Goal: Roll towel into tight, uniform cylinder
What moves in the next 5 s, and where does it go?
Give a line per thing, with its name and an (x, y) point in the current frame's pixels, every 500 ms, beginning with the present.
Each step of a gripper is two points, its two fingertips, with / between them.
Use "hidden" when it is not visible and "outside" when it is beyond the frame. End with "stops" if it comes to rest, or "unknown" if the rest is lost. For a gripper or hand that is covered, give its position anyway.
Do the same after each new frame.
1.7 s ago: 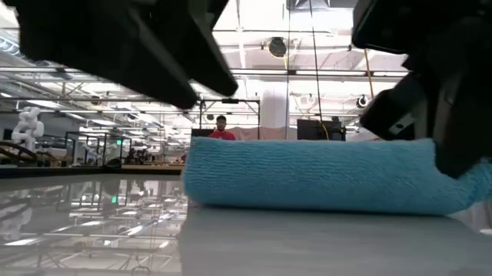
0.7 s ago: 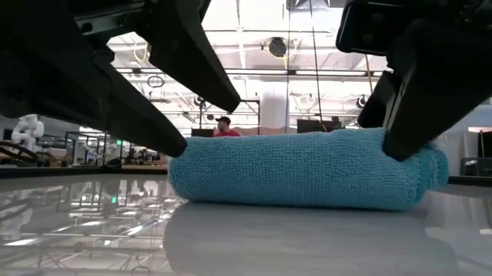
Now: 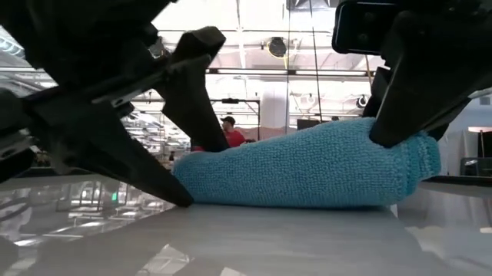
blue rolled towel: (314, 166) (329, 171) (342, 172) (343, 169) (351, 170) (361, 175) (361, 189) (358, 182) (367, 185) (376, 187) (384, 189)
robot's left gripper: (231, 161)/(191, 202) (241, 187)/(221, 203) (207, 208)/(204, 209) (197, 188)/(193, 188) (239, 159)/(237, 158) (248, 182)/(246, 181) (258, 177)/(256, 176) (280, 158)/(261, 141) (274, 159)/(222, 134) (296, 100)/(247, 123) (296, 166)/(240, 213)
robot's right gripper: (378, 144)/(377, 145) (393, 139)/(386, 151) outside/(459, 138) outside outside/(442, 59) (457, 149)/(395, 120) outside/(430, 189) outside outside outside outside

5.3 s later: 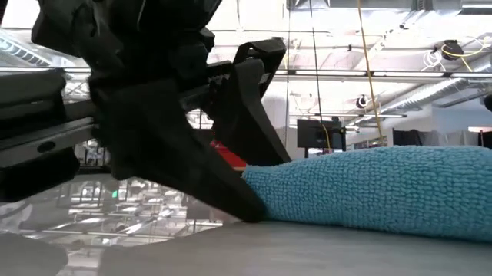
blue rolled towel: (387, 192) (392, 187) (377, 182) (359, 178) (317, 179) (287, 179) (278, 177) (276, 178) (275, 180) (271, 183) (299, 168)
robot's left gripper: (296, 183)/(263, 215) (254, 224)/(252, 226) (213, 228)/(211, 230) (182, 220)/(179, 221) (176, 220)/(174, 220) (187, 202)/(186, 203) (193, 204)/(192, 204) (187, 205)/(186, 205) (180, 206)/(178, 206) (179, 206)/(177, 206) (189, 162)/(187, 161)
robot's right gripper: outside outside outside/(479, 124) (395, 163)/(393, 161) (337, 197)/(338, 192) (310, 191)/(310, 184) (347, 100)/(333, 97) (358, 166)/(338, 140) (345, 185)/(326, 158) (343, 215)/(331, 199) (395, 204)/(392, 204)

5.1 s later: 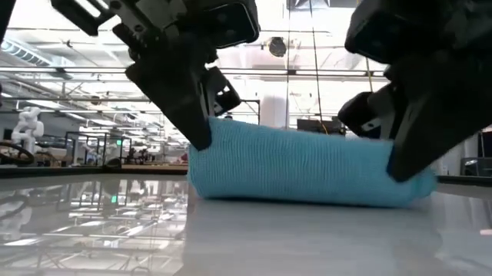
blue rolled towel: (306, 164) (314, 171) (323, 179) (331, 173) (331, 173) (330, 173) (331, 176) (333, 179) (345, 166) (371, 171) (375, 176)
robot's left gripper: (190, 148)/(188, 148) (178, 181)/(177, 180) (193, 178)/(192, 177) (205, 187)/(184, 176) (206, 145)/(176, 162) (229, 64)/(181, 92) (259, 137)/(221, 168) (270, 152)/(239, 177) (268, 162)/(239, 183) (276, 205)/(248, 230) (281, 210)/(255, 229)
robot's right gripper: (411, 191)/(408, 191) (418, 184)/(416, 186) (429, 205)/(421, 210) (433, 207)/(422, 213) (427, 206)/(417, 212) (425, 206)/(416, 212) (421, 203)/(412, 210) (421, 202)/(412, 209) (417, 151)/(408, 161) (462, 134)/(437, 149) outside/(443, 93)

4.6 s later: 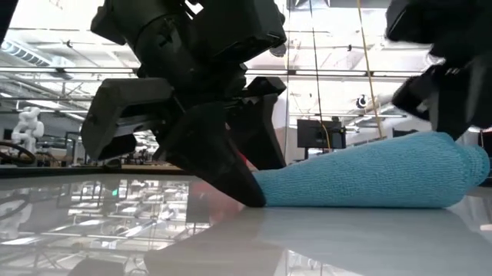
blue rolled towel: (377, 173) (374, 177) (372, 180) (369, 184) (384, 182) (400, 179) (399, 179) (398, 178) (398, 178) (398, 176) (401, 176)
robot's left gripper: (279, 205)/(252, 230) (283, 209)/(259, 227) (283, 211)/(259, 225) (279, 212)/(253, 215) (269, 212)/(254, 208) (237, 197)/(237, 197) (247, 172)/(242, 172) (291, 106)/(250, 141) (321, 152)/(298, 193) (335, 135)/(309, 186) (333, 157)/(314, 193)
robot's right gripper: (474, 128)/(443, 144) outside/(433, 101) (459, 190)/(396, 157) (438, 212)/(411, 192) (435, 209)/(432, 207) outside outside outside outside outside outside

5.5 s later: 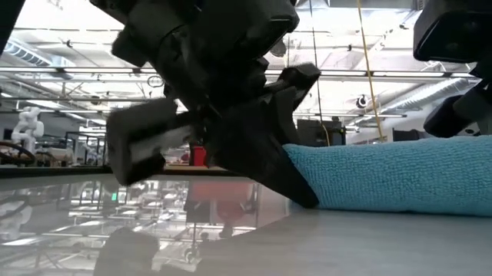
blue rolled towel: (403, 177) (395, 174) (387, 172) (382, 170) (384, 172) (385, 168) (385, 163) (383, 170) (384, 170) (384, 172) (397, 183)
robot's left gripper: (312, 200)/(309, 202) (270, 196)/(266, 195) (286, 174)/(284, 172) (283, 171)/(282, 169) (285, 172)/(285, 169) (298, 181)/(289, 165) (307, 113)/(291, 112) (309, 81)/(289, 101) (328, 74)/(307, 82) (336, 125)/(318, 147) (332, 180)/(320, 207)
robot's right gripper: outside outside outside outside/(468, 116) outside/(463, 137) outside/(472, 170) outside/(459, 180) outside/(448, 185) outside/(476, 201) outside/(484, 204) (490, 210)/(477, 205)

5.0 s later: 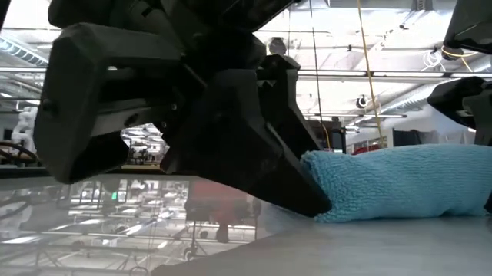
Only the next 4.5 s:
blue rolled towel: (397, 183) (392, 182) (402, 174) (402, 173) (398, 174) (395, 175) (391, 178) (383, 175) (372, 173) (366, 176)
robot's left gripper: (332, 180)/(320, 207) (330, 191)/(329, 192) (332, 169)/(332, 168) (316, 181)/(316, 181) (307, 187)/(307, 187) (309, 186)/(309, 186) (308, 186)/(308, 185) (304, 178)/(298, 168) (286, 73)/(249, 52) (306, 135)/(282, 169)
robot's right gripper: (490, 210)/(477, 205) outside outside outside outside outside outside/(457, 147) (487, 194)/(434, 175) (458, 200)/(417, 185) (451, 204)/(412, 195)

